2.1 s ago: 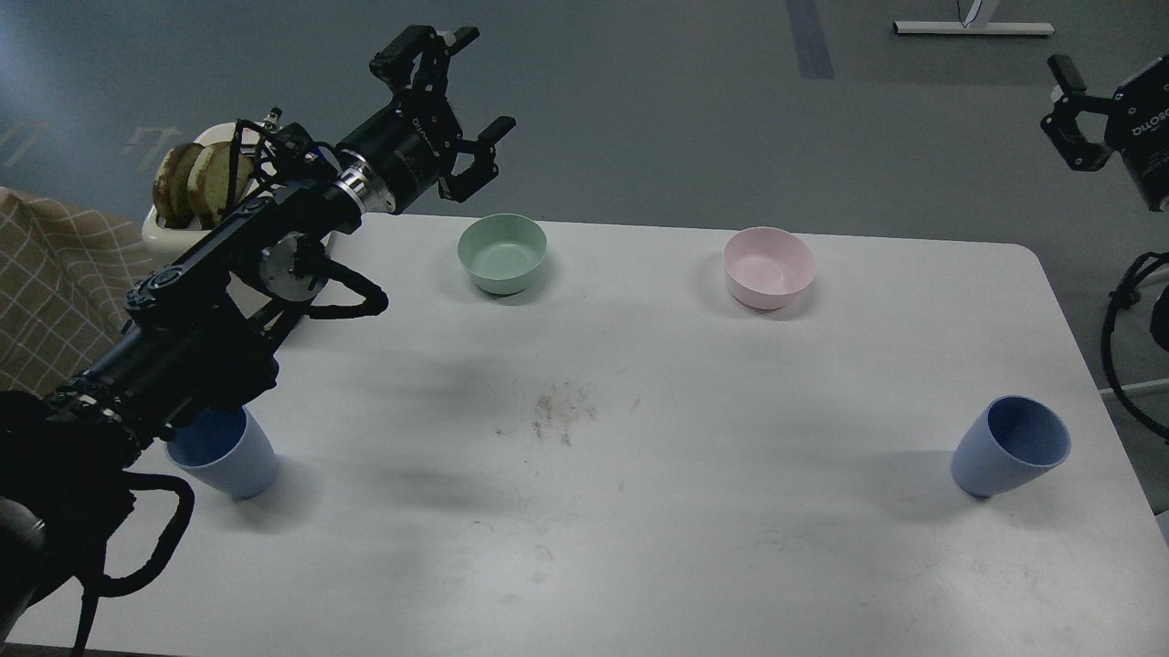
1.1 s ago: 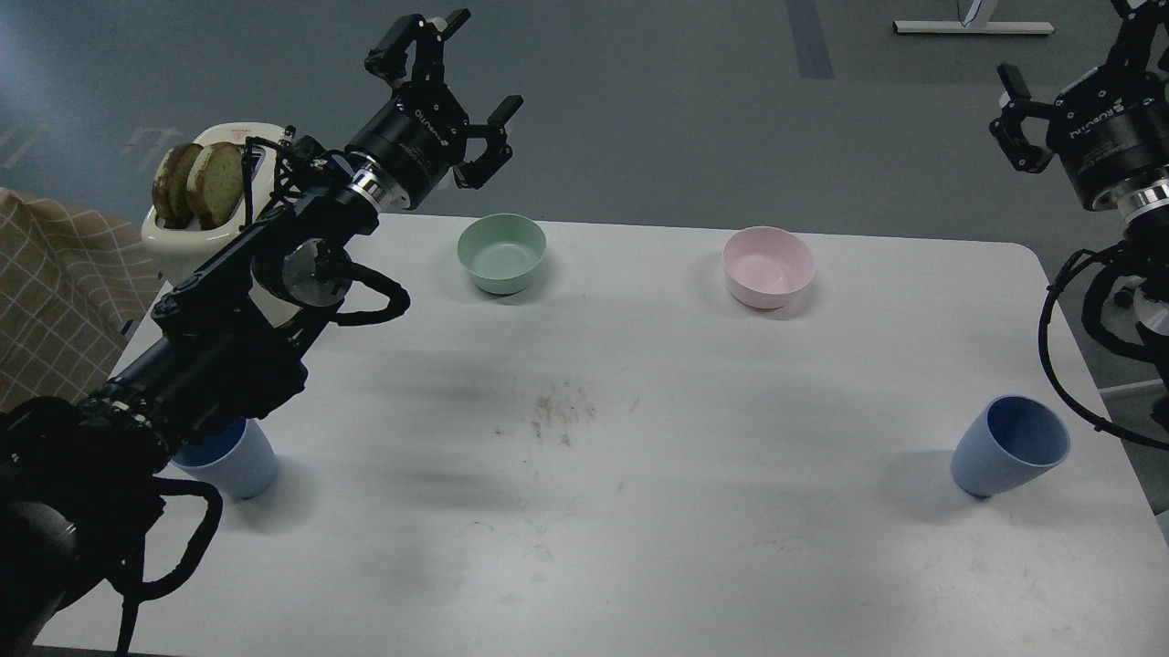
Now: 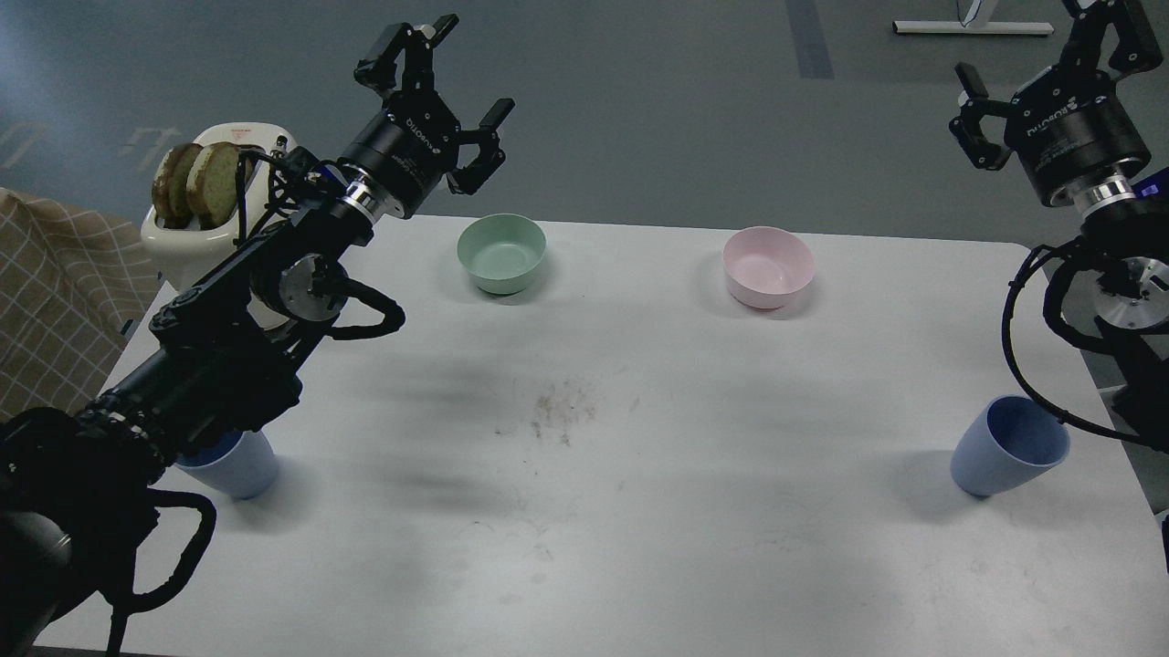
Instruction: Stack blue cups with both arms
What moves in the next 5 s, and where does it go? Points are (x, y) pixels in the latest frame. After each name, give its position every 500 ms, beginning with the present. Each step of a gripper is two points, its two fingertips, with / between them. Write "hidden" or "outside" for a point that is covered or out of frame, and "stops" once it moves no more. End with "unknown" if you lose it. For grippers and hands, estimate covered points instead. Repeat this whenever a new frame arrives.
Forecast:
blue cup: (223, 449) (223, 449) (223, 449) (223, 449) (223, 449) (223, 449) (223, 449) (225, 441) (250, 414) (416, 330) (614, 319)
robot's left gripper: (458, 19)/(511, 96) (475, 30)/(523, 108) (440, 18)/(444, 92) (281, 259)/(227, 240) (223, 391)/(164, 375) (217, 402)/(157, 388) (222, 422)/(164, 409) (206, 424)/(206, 424) (205, 409)/(205, 409) (402, 286)/(402, 286) (632, 295)/(632, 295)
robot's right gripper: outside/(972, 57) outside/(975, 56) outside/(977, 53) outside/(973, 50) outside/(971, 58) outside/(972, 61) outside/(977, 66) outside/(987, 65) outside/(988, 66) outside outside

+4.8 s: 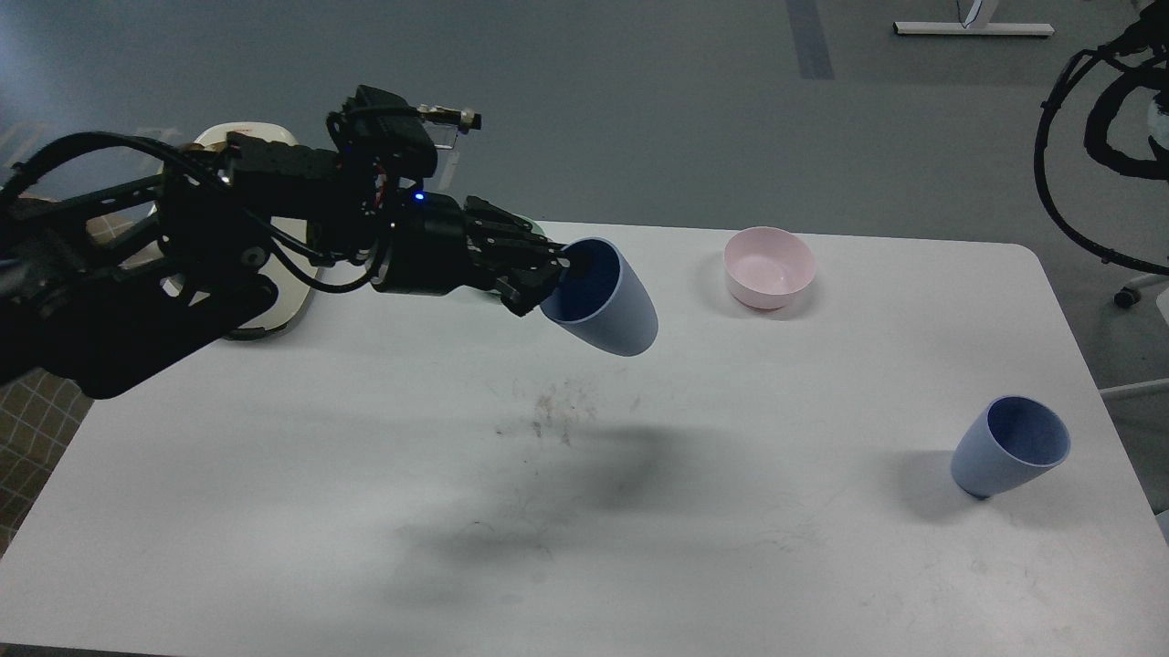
blue cup: (601, 297) (643, 367) (639, 409) (635, 417) stops
robot's left gripper: (585, 268)/(585, 268) (655, 349)/(655, 349) (634, 385)/(634, 385) (636, 407)/(622, 374) (638, 381)/(607, 319) (660, 66)/(602, 69) outside/(499, 4) (501, 2)/(511, 88) (542, 14)/(553, 100) (561, 52)/(571, 135) (554, 59)/(567, 141)
robot's right gripper: outside outside outside outside outside outside outside/(1113, 28) outside/(1154, 130) (1127, 283)/outside (1070, 383)/(1135, 398) (1020, 425)/(1067, 438)

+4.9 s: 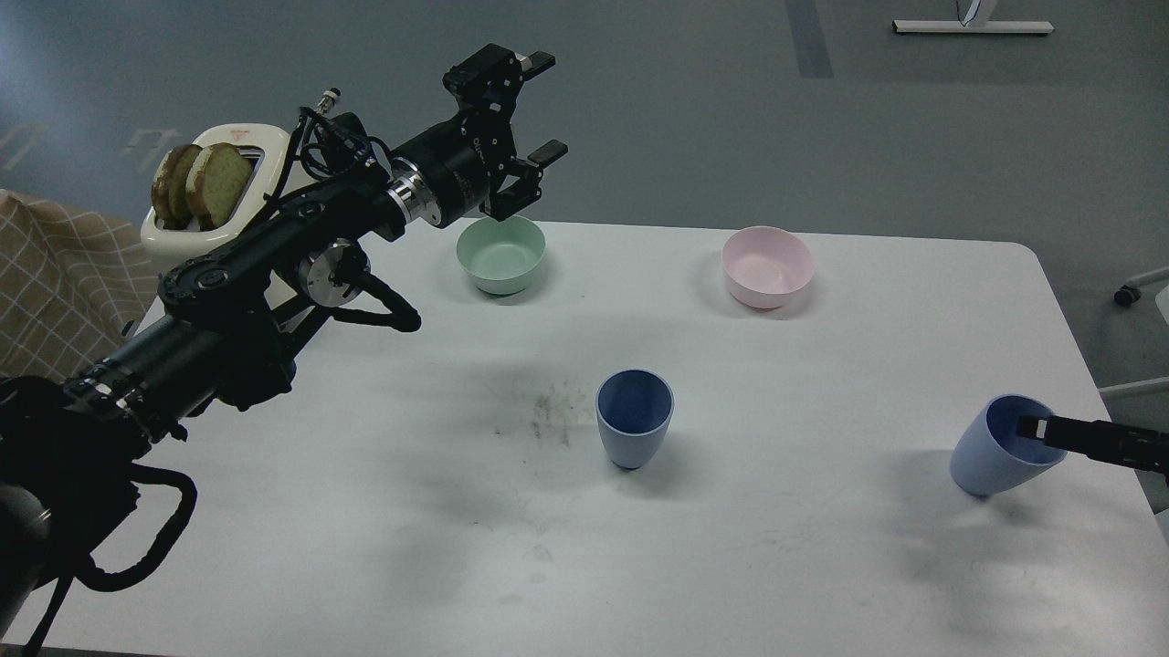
blue cup: (1008, 447) (1008, 447) (1010, 434) (948, 212) (800, 191) (640, 306) (646, 348) (646, 371) (647, 377) (637, 383) (630, 388)
robot's left gripper: (554, 59)/(567, 141) (540, 47)/(556, 130) (534, 55)/(550, 137) (534, 56)/(550, 138) (527, 57)/(543, 138) (520, 57)/(536, 137) (513, 56)/(529, 137) (507, 48)/(525, 129) (499, 51)/(519, 132) stops
robot's right gripper: (1026, 422)/(1080, 436) (1018, 440)/(1027, 443) (1041, 431)/(1041, 431) (1008, 152)/(1008, 152) (782, 129)/(782, 129) (660, 282)/(660, 282) (659, 334)/(659, 334) (659, 354)/(659, 354) (660, 357)/(661, 357) (658, 365)/(667, 349) (649, 340)/(681, 296)

